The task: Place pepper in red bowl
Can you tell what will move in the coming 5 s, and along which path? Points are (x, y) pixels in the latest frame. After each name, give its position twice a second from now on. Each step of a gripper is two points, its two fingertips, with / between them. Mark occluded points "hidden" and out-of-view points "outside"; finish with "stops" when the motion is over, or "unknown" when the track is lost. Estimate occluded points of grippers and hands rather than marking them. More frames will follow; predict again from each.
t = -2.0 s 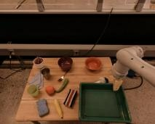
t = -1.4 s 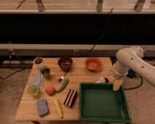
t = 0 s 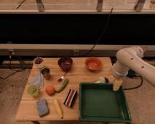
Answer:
robot's right gripper: (114, 91)/(108, 75) (114, 90)/(108, 74) (108, 86)/(104, 71) (104, 94)/(101, 77) (98, 109)/(96, 89) (95, 110)/(93, 90) (91, 108)/(91, 88) (80, 102)/(81, 83) (72, 100)/(74, 82) (67, 98)/(70, 81) (66, 96)/(68, 80)

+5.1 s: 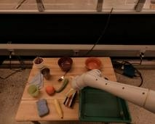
green pepper: (63, 86) (63, 86) (63, 86) (63, 86) (63, 86) (63, 86) (62, 87) (60, 87) stops
red-orange peach: (50, 90) (50, 90) (50, 90) (50, 90) (50, 90) (50, 90) (49, 86) (47, 82) stops
robot's right gripper: (65, 96)/(68, 80) (64, 94)/(66, 79) (62, 92)/(63, 78) (63, 91)/(64, 77) (64, 92)/(65, 78) (64, 91)/(65, 79) (64, 87)/(65, 83) (65, 85)/(65, 85) stops

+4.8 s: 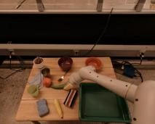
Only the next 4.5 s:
green pepper: (60, 87) (60, 86) (60, 86) (60, 86) (60, 86) (61, 83) (67, 79) (75, 74) (86, 68) (90, 64)
red-orange peach: (47, 82) (47, 82) (47, 82) (47, 82) (47, 82) (47, 82) (50, 81) (52, 80) stops
robot's right gripper: (65, 85)/(65, 85) (65, 85)/(65, 85) (65, 85)/(65, 85) (65, 85)/(65, 85) (65, 85)/(65, 84) (65, 84)/(65, 83) (70, 79)/(70, 79) (81, 75)/(81, 74) (91, 69)/(92, 69) (95, 67)/(96, 65)

